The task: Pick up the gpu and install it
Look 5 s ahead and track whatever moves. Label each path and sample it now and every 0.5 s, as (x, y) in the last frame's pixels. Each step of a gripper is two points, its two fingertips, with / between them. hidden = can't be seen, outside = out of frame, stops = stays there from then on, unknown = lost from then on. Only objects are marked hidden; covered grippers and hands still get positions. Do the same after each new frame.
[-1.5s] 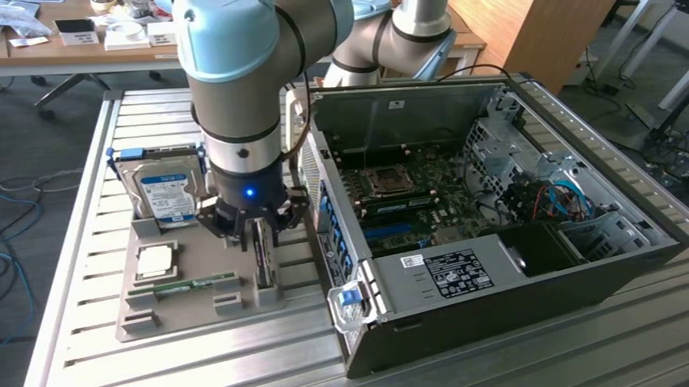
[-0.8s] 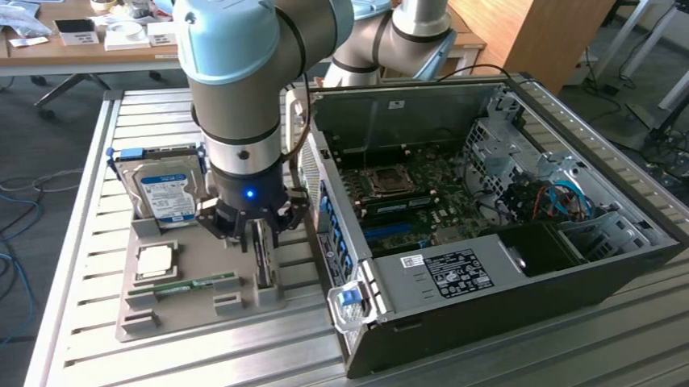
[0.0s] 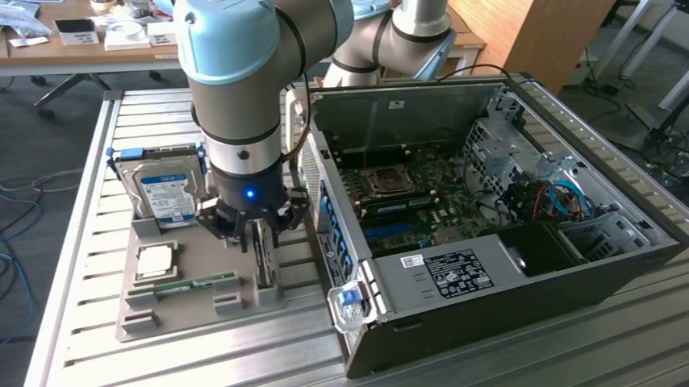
graphics card: (263, 252) (263, 252) (263, 252) (263, 252) (263, 252) (263, 252) (263, 252) (263, 251) (262, 245) (261, 238) (260, 230)
gripper: (276, 242)/(248, 246) (274, 243)/(251, 246) (272, 243)/(253, 246) (269, 244)/(256, 246) (269, 244)/(256, 246) (269, 244)/(256, 246) (269, 244)/(256, 246) (268, 243)/(256, 245) (268, 238)/(255, 240) (267, 231)/(254, 233) (266, 223)/(253, 225)

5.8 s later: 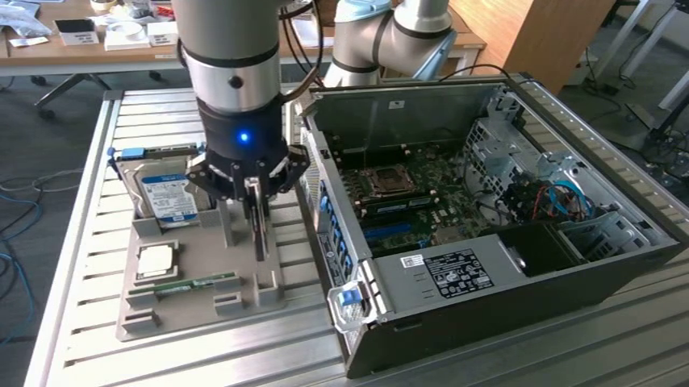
graphics card: (258, 218) (258, 212) (257, 205) (256, 199) (256, 193) (255, 190) (254, 185) (253, 172) (252, 158) (250, 146) (249, 137)
gripper: (265, 212)/(251, 214) (264, 206)/(250, 207) (264, 200)/(250, 202) (263, 194)/(249, 196) (262, 189)/(248, 191) (262, 188)/(248, 190) (262, 183)/(247, 184) (260, 170)/(245, 171) (259, 157)/(243, 159) (258, 147)/(241, 149) (257, 139)/(240, 140)

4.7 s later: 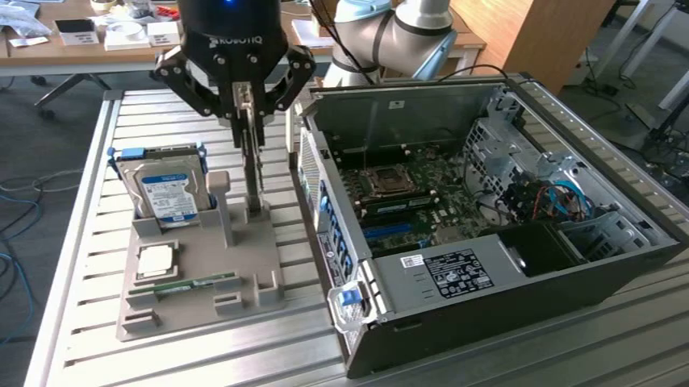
graphics card: (250, 142) (249, 135) (249, 135) (248, 134) (248, 131) (248, 128) (248, 125) (248, 124) (250, 124) (254, 123) (259, 122)
gripper: (257, 143)/(241, 145) (257, 139)/(240, 140) (257, 138)/(240, 140) (256, 136)/(240, 138) (256, 135)/(240, 137) (256, 133)/(239, 135) (256, 129)/(238, 130) (256, 128)/(239, 130) (257, 128)/(240, 130) (261, 128)/(244, 129) (265, 127)/(248, 129)

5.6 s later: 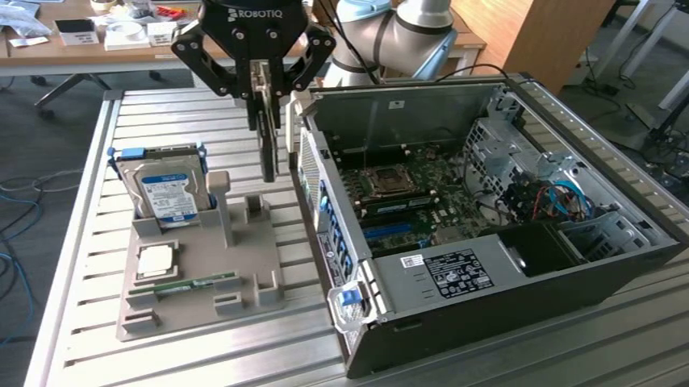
graphics card: (266, 121) (274, 121) (282, 120) (290, 120) (298, 119) (307, 118) (316, 117) (325, 116) (335, 116) (345, 115) (354, 115)
gripper: (272, 126)/(255, 128) (279, 125)/(262, 127) (287, 124)/(270, 126) (295, 123)/(278, 125) (303, 123)/(286, 124) (310, 122)/(294, 123) (318, 121)/(302, 122) (326, 120)/(310, 121) (334, 119)/(319, 120) (345, 117)/(329, 119) (353, 117)/(338, 118)

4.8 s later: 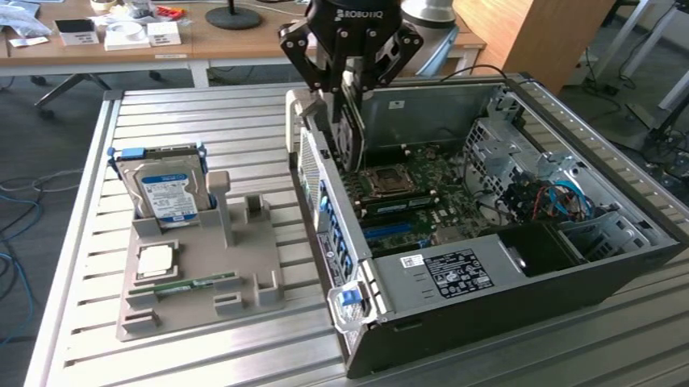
graphics card: (351, 115) (358, 114) (363, 114) (368, 114) (371, 113) (375, 113) (379, 113) (381, 113) (382, 113) (388, 112) (393, 112)
gripper: (350, 117)/(335, 118) (357, 116)/(342, 117) (362, 115)/(347, 117) (366, 115)/(352, 116) (370, 114)/(355, 116) (374, 114)/(359, 115) (378, 113)/(364, 115) (378, 113)/(364, 115) (380, 113)/(366, 114) (386, 112)/(372, 114) (391, 112)/(377, 113)

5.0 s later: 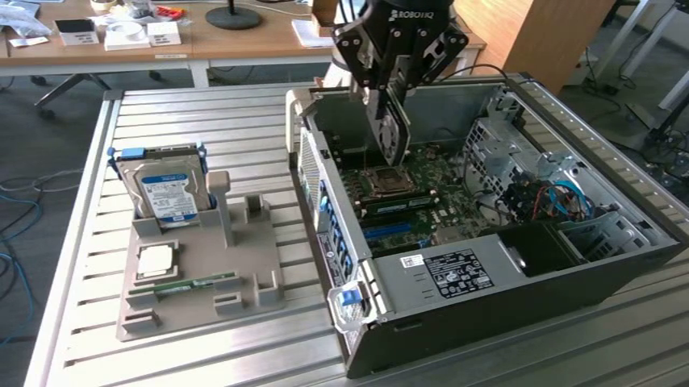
graphics card: (393, 112) (394, 112) (394, 112) (396, 111) (399, 111) (407, 110) (415, 110) (423, 109) (431, 109) stops
gripper: (391, 112)/(377, 113) (392, 112)/(378, 113) (392, 112)/(378, 113) (393, 112)/(379, 113) (398, 111)/(384, 112) (405, 110)/(391, 111) (413, 109)/(399, 110) (421, 108)/(408, 109) (429, 107)/(415, 108) stops

